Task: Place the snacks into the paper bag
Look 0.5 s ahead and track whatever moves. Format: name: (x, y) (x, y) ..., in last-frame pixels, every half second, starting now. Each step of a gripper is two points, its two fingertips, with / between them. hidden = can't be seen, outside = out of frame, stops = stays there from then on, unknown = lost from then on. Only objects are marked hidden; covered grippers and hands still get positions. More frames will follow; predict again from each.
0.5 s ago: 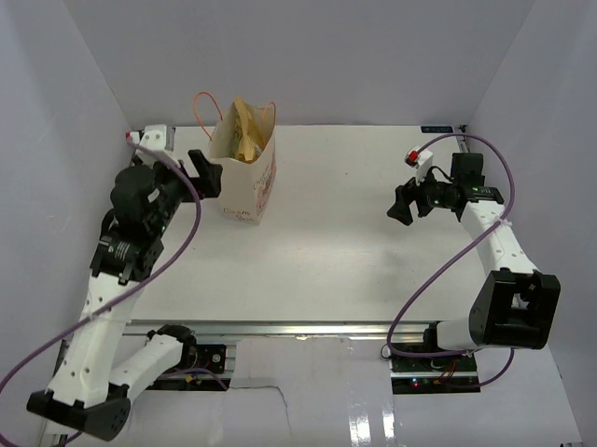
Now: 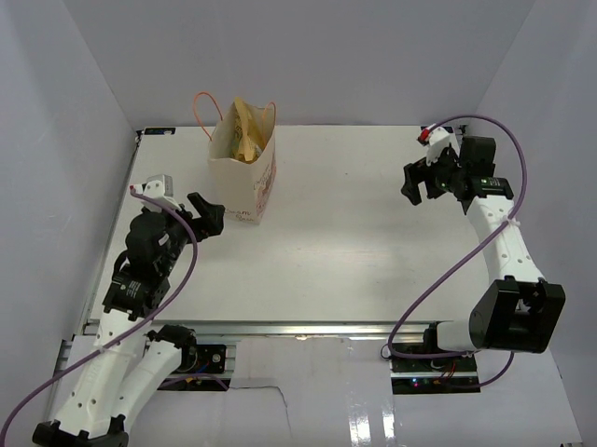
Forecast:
robot's right gripper: (403, 190)/(428, 176) (417, 183)/(447, 173)

